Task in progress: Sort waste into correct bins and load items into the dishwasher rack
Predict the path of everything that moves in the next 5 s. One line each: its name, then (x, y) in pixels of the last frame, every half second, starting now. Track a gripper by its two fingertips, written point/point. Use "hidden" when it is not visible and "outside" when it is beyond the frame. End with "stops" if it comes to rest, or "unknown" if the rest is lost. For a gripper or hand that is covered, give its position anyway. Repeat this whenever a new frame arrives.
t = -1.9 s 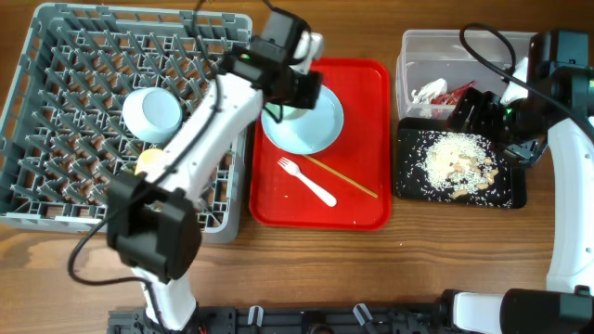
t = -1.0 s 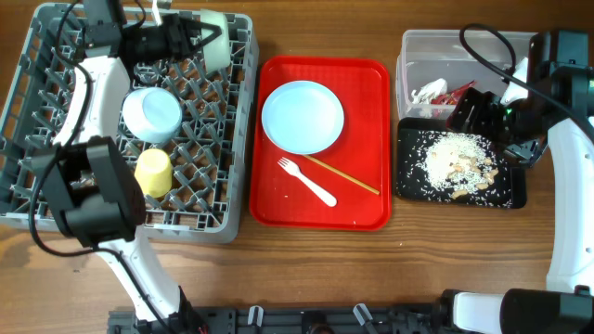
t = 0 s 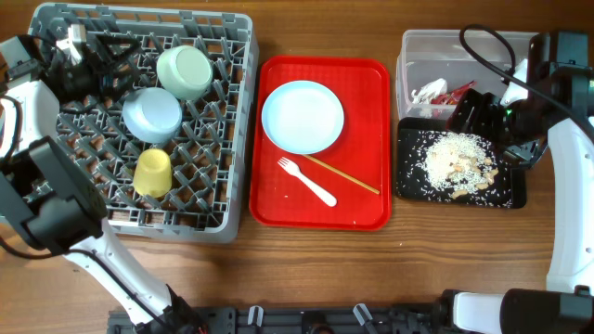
white plastic fork: (307, 182) (307, 182) (307, 182) (307, 182) (307, 182) (307, 182) (307, 183) (305, 187) (301, 189) (275, 173) (233, 143)
robot's left gripper: (140, 70)/(142, 44) (177, 89)/(217, 68) (250, 148)/(296, 128) (282, 190)/(322, 177) (280, 182)/(316, 167) (281, 176)/(303, 165) (287, 173)/(297, 168) (289, 172)/(296, 169) (289, 173)/(294, 170) (273, 144)/(281, 143) (202, 98)/(208, 97)

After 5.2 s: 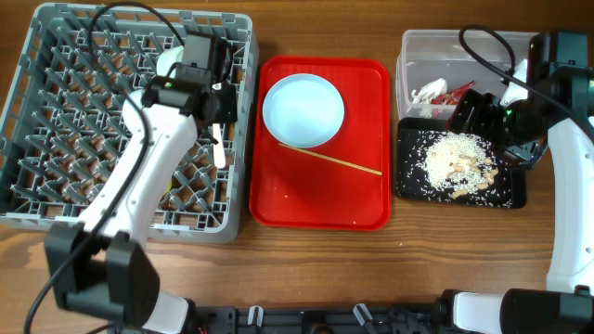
white plastic fork: (216, 132) (225, 134) (233, 135) (233, 135) (233, 135) (233, 135) (233, 135) (233, 135) hidden (233, 135) (233, 135)
wooden chopstick: (330, 159) (330, 159) (330, 159) (330, 159) (330, 159) (327, 165) (319, 181) (307, 176) (269, 131) (243, 127) (231, 126)
light blue plate: (303, 110) (303, 110) (303, 110) (303, 110) (303, 110) (304, 109) (308, 107) (317, 105) stops
robot's left gripper: (211, 104)/(217, 104) (222, 110)/(247, 110) (310, 153)/(341, 140) (324, 167)/(353, 150) (317, 170)/(343, 155) (313, 170)/(338, 156) (316, 176)/(317, 175) (306, 176)/(306, 176) (250, 98)/(250, 98) (225, 101)/(225, 101) (227, 103)/(234, 103)
robot's right gripper: (447, 126)/(493, 151) (447, 126)/(493, 151) (447, 126)/(493, 151) (447, 126)/(493, 151) (445, 126)/(492, 151) (445, 126)/(492, 151) (445, 126)/(492, 151) (445, 127)/(492, 151) (445, 127)/(492, 151) (445, 127)/(492, 151) (428, 136)/(447, 141)

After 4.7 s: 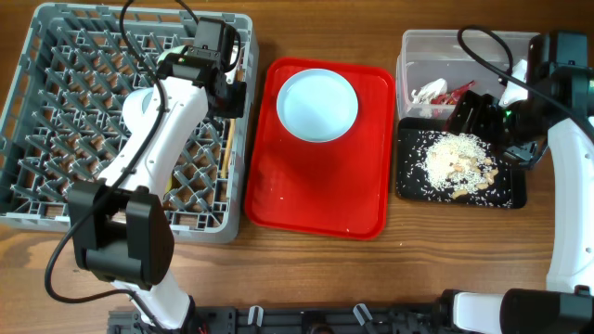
light blue plate: (317, 105) (317, 105) (317, 105) (317, 105) (319, 106) (319, 107) (319, 107) (319, 107) (319, 107) (315, 113) (308, 124)
robot's left gripper: (220, 103)/(232, 105) (233, 101)/(238, 100) (236, 107)/(245, 105) (236, 107)/(246, 105) (236, 107)/(246, 105) (233, 108)/(248, 104) (233, 107)/(248, 104) (241, 98)/(267, 92) (310, 91)/(345, 100) (334, 136)/(359, 150) (338, 150)/(341, 151)
robot's right gripper: (444, 127)/(491, 151) (402, 148)/(403, 148) (369, 200)/(370, 200) (379, 206)/(379, 206) (385, 211)/(385, 211) (385, 221)/(385, 221) (387, 220)/(387, 220) (381, 186)/(384, 186) (444, 146)/(478, 164) (445, 147)/(484, 167) (444, 147)/(484, 167)

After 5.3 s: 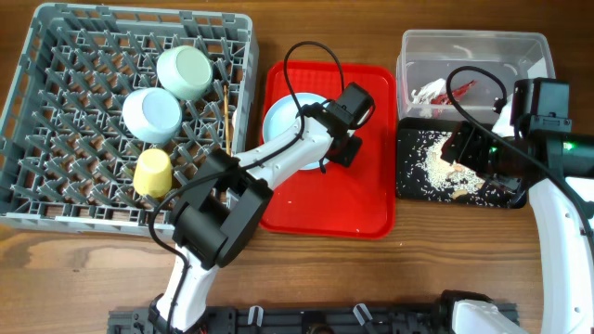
wooden chopstick: (227, 129) hidden hidden (227, 129) (227, 129) (227, 129) (227, 129) (227, 129) (223, 138) (220, 145) (220, 145)
light blue plate: (303, 131) (315, 131) (325, 132) (323, 131) (319, 127) (321, 99) (278, 75) (245, 67) (234, 77) (235, 84) (236, 84)
robot's left gripper: (339, 150)/(339, 150) (352, 110)/(352, 110) (327, 85)/(340, 90) (356, 144)/(369, 156) (353, 155)/(353, 155) (353, 132)/(353, 132) (319, 71)/(319, 71) (256, 49)/(256, 49) (242, 58)/(242, 58) (199, 72)/(235, 57) (157, 121)/(203, 105)
robot's right gripper: (444, 147)/(484, 167) (444, 147)/(484, 167) (444, 148)/(484, 168) (465, 152)/(508, 183) (465, 152)/(508, 184) (465, 153)/(508, 184) (465, 153)/(508, 185) (465, 153)/(508, 185) (464, 154)/(508, 186) (459, 145)/(504, 173) (375, 97)/(421, 100)

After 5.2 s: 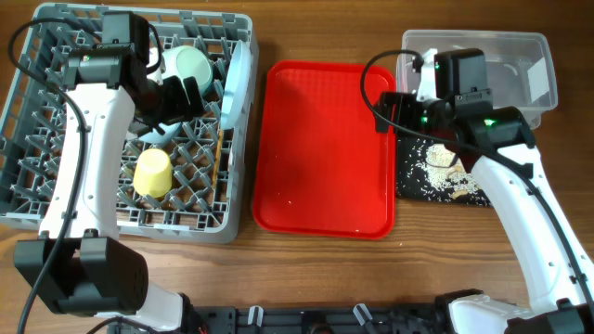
robot's left gripper: (155, 126)/(201, 110) (159, 152)/(208, 144) (161, 184)/(212, 184) (161, 185)/(213, 185) (161, 185)/(213, 185) (161, 185)/(213, 185) (161, 185)/(213, 185) (161, 185)/(212, 186) (157, 181)/(208, 184) (160, 173)/(210, 177) (161, 175)/(211, 179)
robot's right gripper: (376, 112)/(422, 115) (407, 137)/(460, 139) (425, 173)/(479, 174) (425, 166)/(481, 165) (432, 165)/(484, 160) (420, 169)/(471, 163) (414, 173)/(465, 166) stops

